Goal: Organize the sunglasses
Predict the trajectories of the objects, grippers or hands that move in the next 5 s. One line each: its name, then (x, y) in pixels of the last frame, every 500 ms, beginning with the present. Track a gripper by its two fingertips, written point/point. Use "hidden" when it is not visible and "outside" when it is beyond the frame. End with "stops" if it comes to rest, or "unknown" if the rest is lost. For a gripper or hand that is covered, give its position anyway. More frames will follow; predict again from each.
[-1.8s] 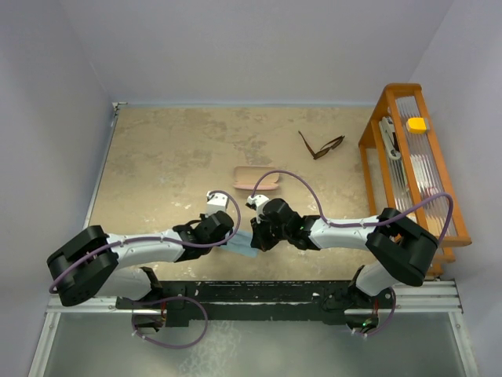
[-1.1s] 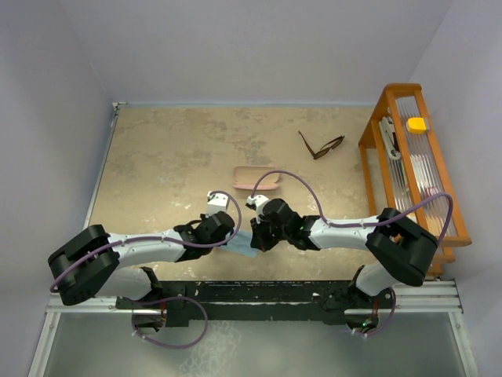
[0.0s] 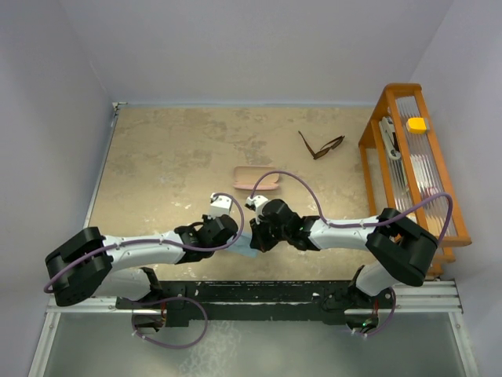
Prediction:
robot's right gripper: (250, 246)/(250, 246) (250, 247)/(250, 247) (248, 249)/(248, 249) (252, 253)/(252, 253) (251, 255)/(251, 255) stops

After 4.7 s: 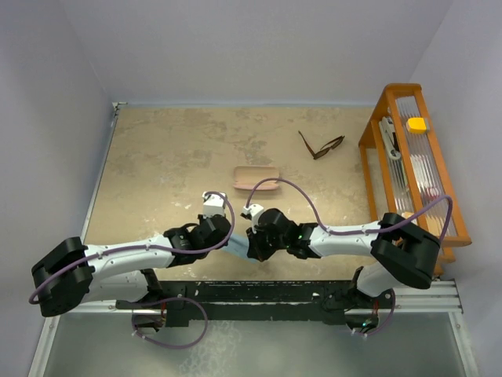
robot's left gripper: (223, 229)/(224, 230) (223, 231)/(224, 231) (224, 232)/(225, 232) (224, 234)/(224, 234) (224, 235)/(225, 236) (226, 236)/(226, 236) (221, 241)/(222, 241) (220, 242)/(221, 242) (221, 238)/(223, 238) stops
robot's right gripper: (247, 255)/(247, 255) (250, 258)/(250, 258) (250, 258)/(250, 258) (247, 255)/(247, 255) (243, 252)/(243, 252) (242, 253)/(242, 253) (239, 250)/(239, 250) (237, 250)/(237, 250) stops

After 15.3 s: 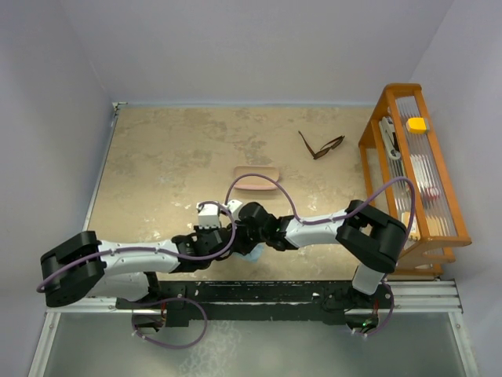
robot's left gripper: (219, 237)/(220, 237) (220, 232)/(221, 232) (209, 231)/(210, 231) (201, 233)/(202, 233) (201, 232)/(202, 232) (203, 234)/(205, 234) (206, 235)/(208, 235) stops
robot's right gripper: (231, 249)/(231, 249) (230, 249)/(230, 249) (230, 246)/(230, 246) (226, 244)/(227, 243) (225, 242)/(226, 241) (241, 244)/(242, 244) (252, 254)/(253, 253) (253, 257)/(254, 256) (253, 261)/(255, 258) stops

